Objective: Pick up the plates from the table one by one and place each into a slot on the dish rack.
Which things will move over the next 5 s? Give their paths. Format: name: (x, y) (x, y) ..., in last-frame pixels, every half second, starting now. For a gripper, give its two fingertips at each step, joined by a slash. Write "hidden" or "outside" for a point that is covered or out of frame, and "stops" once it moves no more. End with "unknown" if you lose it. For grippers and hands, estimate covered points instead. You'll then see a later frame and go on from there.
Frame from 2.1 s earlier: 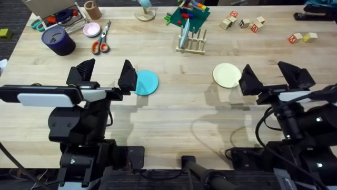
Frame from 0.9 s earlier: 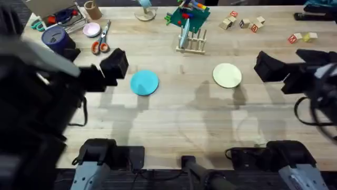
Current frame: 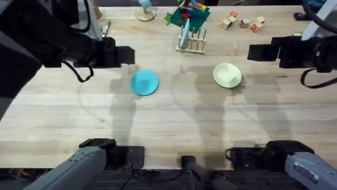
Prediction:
robot's left gripper: (108, 61)/(127, 60) (119, 63)/(119, 63) (129, 73)/(129, 73) (134, 79)/(134, 79) (137, 81)/(137, 81) (138, 79)/(138, 79) stops
robot's right gripper: (253, 53)/(284, 53) (253, 53)/(284, 53) (253, 53)/(284, 53) (253, 53)/(284, 53) (253, 53)/(284, 53) (253, 53)/(284, 53) (235, 54)/(258, 56) (198, 60)/(216, 60) (163, 66)/(181, 68) (144, 76)/(162, 80) (136, 76)/(156, 80)

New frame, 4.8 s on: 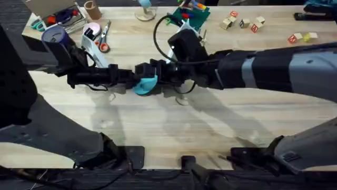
turquoise plate: (145, 82) (145, 82) (143, 81) (142, 81) (162, 74) (188, 64) (205, 41) (212, 22) (206, 13) (201, 13) (199, 15)
robot's left gripper: (138, 78)/(138, 78) (138, 78)/(138, 78) (138, 77)/(138, 77) (137, 77)/(137, 77) (128, 68)/(128, 68) (125, 55)/(125, 55) (133, 60)/(133, 60) (123, 58)/(151, 71) stops
robot's right gripper: (138, 77)/(158, 82) (138, 72)/(158, 78) (149, 77)/(150, 77) (149, 76)/(149, 76) (166, 68)/(166, 68) (194, 59)/(194, 59) (216, 35)/(216, 35) (217, 7)/(217, 7) outside (208, 2)/(208, 2) (207, 1)/(207, 1)

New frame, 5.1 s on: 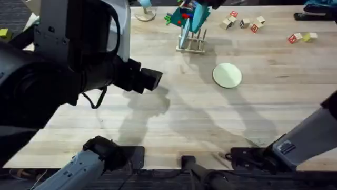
turquoise plate: (199, 15) (195, 20) (193, 26) (190, 32) stops
robot's left gripper: (122, 58)/(151, 71) (122, 58)/(151, 71) (122, 58)/(151, 71) (122, 58)/(151, 71) (122, 58)/(151, 71) (122, 58)/(151, 71) (122, 58)/(151, 71) (127, 58)/(155, 70) (133, 59)/(161, 70) (145, 63)/(172, 72) (170, 57)/(194, 64)
robot's right gripper: (206, 2)/(206, 2) (201, 9)/(201, 9) (197, 17)/(197, 17) (196, 23)/(196, 23) (194, 24)/(197, 24) (194, 23)/(200, 24) (202, 1)/(236, 2) (233, 20)/(271, 18) (242, 39)/(280, 38) (262, 63)/(296, 69) (263, 65)/(293, 70)

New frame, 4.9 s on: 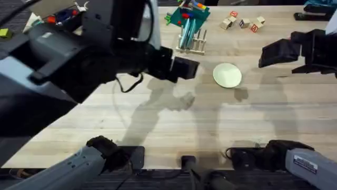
robot's left gripper: (163, 56)/(189, 65) (206, 61)/(206, 61) (223, 54)/(223, 54) (227, 64)/(227, 64) (225, 74)/(225, 74) (226, 76)/(226, 76) (224, 76)/(224, 76) stops
robot's right gripper: (263, 65)/(294, 70) (262, 65)/(293, 70) (262, 65)/(293, 70) (263, 65)/(293, 70) (262, 65)/(293, 70) (262, 65)/(293, 70) (262, 65)/(293, 70) (262, 66)/(293, 70) (262, 66)/(293, 71) (262, 67)/(293, 71) (260, 67)/(284, 76)

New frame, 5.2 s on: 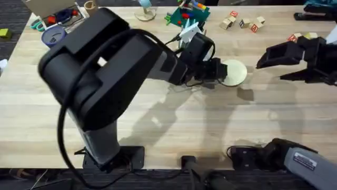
cream plate: (233, 72) (233, 72) (233, 72) (234, 72) (234, 72) (233, 72) (233, 72) (233, 71) (232, 72) (232, 72) (233, 62)
robot's left gripper: (224, 74)/(224, 74) (225, 73)/(226, 73) (226, 74)/(226, 74) (226, 74)/(226, 74) (225, 74)/(226, 74) (225, 74)/(225, 74) (225, 74)/(225, 74) (225, 73)/(225, 73) (224, 73)/(224, 73) (220, 68)/(220, 68) (196, 61)/(196, 61)
robot's right gripper: (260, 66)/(282, 76) (259, 66)/(281, 76) (255, 63)/(272, 74) (241, 65)/(252, 74) (240, 63)/(248, 72) (232, 64)/(238, 70) (231, 69)/(233, 70) (232, 69)/(232, 69) stops

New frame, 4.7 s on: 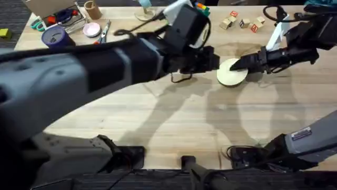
cream plate: (232, 72) (234, 55) (235, 38) (232, 23) (218, 16) (208, 15) (209, 13) (211, 13) (209, 18) (204, 24) (199, 31)
robot's left gripper: (213, 66)/(213, 66) (181, 59)/(181, 59) (147, 65)/(147, 65) (135, 59)/(142, 61) (125, 54)/(151, 64) stops
robot's right gripper: (232, 70)/(232, 70) (238, 64)/(238, 64) (242, 40)/(242, 40) (235, 16)/(235, 16) (220, 12)/(220, 12) (214, 6)/(214, 6) (212, 9)/(212, 9) (219, 6)/(219, 6) (215, 13)/(215, 14) (209, 17)/(209, 17) (204, 22)/(204, 22)

